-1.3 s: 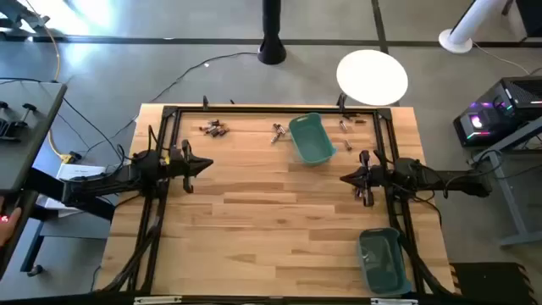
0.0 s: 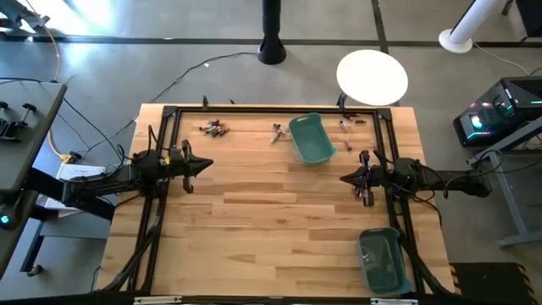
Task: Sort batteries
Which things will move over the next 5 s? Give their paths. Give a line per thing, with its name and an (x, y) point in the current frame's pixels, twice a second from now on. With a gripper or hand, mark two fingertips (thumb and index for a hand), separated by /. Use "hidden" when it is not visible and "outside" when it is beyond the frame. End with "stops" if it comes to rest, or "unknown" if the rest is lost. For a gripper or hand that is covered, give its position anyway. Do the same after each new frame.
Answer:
light green plastic bin: (312, 138) (312, 138) (312, 138) (312, 138) (312, 138) (312, 138) (312, 138) (312, 138) (310, 146) (302, 158) (260, 184)
robot's left gripper: (213, 162)/(213, 162) (211, 158)/(211, 158) (198, 147)/(198, 147) (216, 130)/(217, 132) (251, 117)/(257, 127) (294, 135)/(292, 149) (313, 151)/(309, 164) (310, 156)/(308, 168) (310, 161)/(310, 164) (297, 181)/(297, 181) (246, 210)/(246, 210)

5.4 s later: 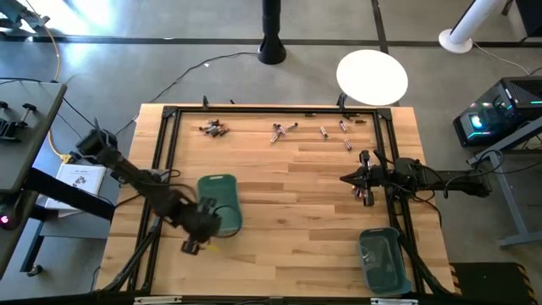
light green plastic bin: (219, 205) (203, 203) (189, 201) stops
silver and black battery: (275, 138) (275, 138) (275, 138) (275, 138) (275, 138) (275, 138) (275, 138) (275, 138) (275, 138) (275, 139) (273, 153)
robot's left gripper: (211, 232)/(211, 232) (186, 234)/(186, 235) (179, 229)/(179, 230) (172, 228)/(169, 238) (194, 201)/(193, 211) (242, 147)/(247, 156) (270, 135)/(278, 145) (272, 135)/(281, 143) (272, 137)/(277, 142) (272, 141)/(272, 142) (271, 154)/(272, 155)

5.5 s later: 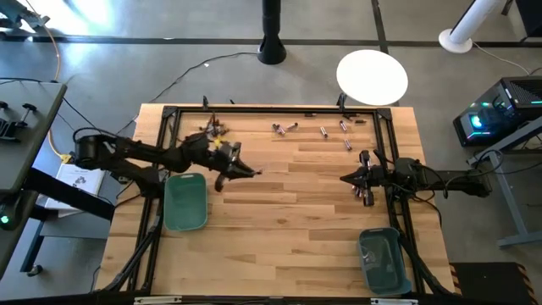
silver and black battery: (256, 173) (234, 200) (214, 200) (194, 199) (195, 196) hidden hidden hidden hidden (198, 191) (198, 191)
robot's left gripper: (254, 175)/(253, 176) (233, 200)/(232, 201) (219, 192)/(219, 194) (190, 199)/(191, 200) (189, 198)/(191, 199) (191, 195)/(192, 196) (194, 193)/(196, 193) (191, 195)/(199, 197) (196, 180)/(205, 184) (246, 150)/(251, 157) (283, 125)/(289, 135)

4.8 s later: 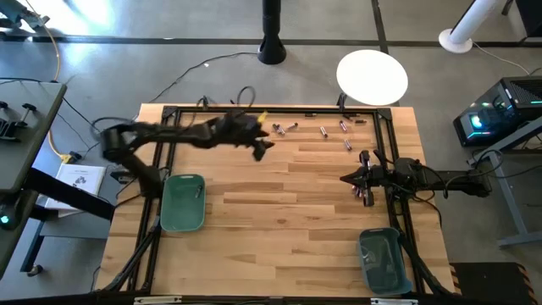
hand on the right: outside outside outside outside (276, 303)/(273, 294) (267, 295)/(263, 282) (267, 281)/(268, 269) (260, 277)/(266, 266) (252, 279)/(256, 270) stops
robot's left gripper: (270, 135)/(275, 144) (290, 118)/(297, 127) (291, 119)/(298, 126) (291, 123)/(295, 128) (292, 126)/(294, 132) (281, 125)/(282, 133) (282, 120)/(276, 130) (280, 122)/(275, 131) (270, 130)/(266, 136) (274, 125)/(271, 132) (276, 127)/(273, 133)

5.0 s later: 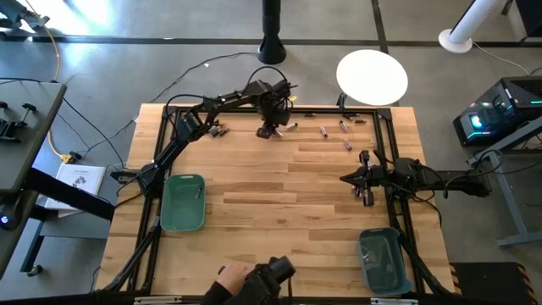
silver and black battery: (279, 131) (279, 131) (279, 131) (277, 132) (273, 134) (270, 136) (263, 133) stops
robot's left gripper: (276, 127)/(273, 133) (276, 128)/(273, 133) (275, 129)/(273, 133) (273, 131)/(272, 132) (269, 132)/(266, 136) (268, 134)/(267, 135) (278, 120)/(278, 121) (241, 127)/(242, 129) (197, 173)/(199, 174) (184, 201)/(185, 202) (185, 202)/(187, 203)

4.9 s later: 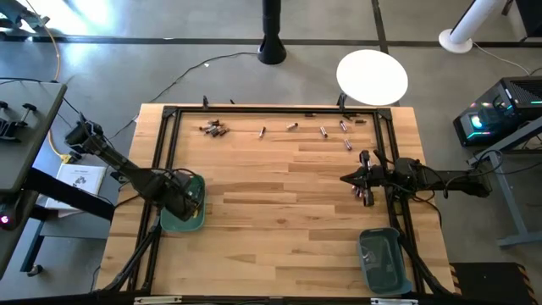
copper and black battery: (223, 132) (223, 132) (223, 132) (223, 132) (223, 132) (223, 132) (223, 132) (223, 132) (225, 133) (231, 137) (238, 141)
silver and black battery: (216, 132) (216, 132) (216, 132) (216, 132) hidden hidden hidden (216, 132) (218, 133) (225, 136) (233, 140)
silver and black battery: (210, 130) (210, 130) (210, 130) (210, 130) hidden hidden hidden (210, 130) (213, 131) (217, 134) (224, 136)
silver and black battery: (214, 124) (214, 124) (214, 124) (214, 124) (214, 124) (214, 124) hidden hidden hidden (222, 131) (228, 134)
robot's left gripper: (185, 202)/(187, 202) (184, 208)/(185, 209) (188, 213)/(190, 214) (176, 207)/(186, 213) (218, 163)/(225, 169) (207, 125)/(216, 131) (199, 125)/(204, 133) (198, 125)/(200, 134) (201, 129)/(201, 133) (199, 125)/(199, 126) (211, 134)/(212, 135)

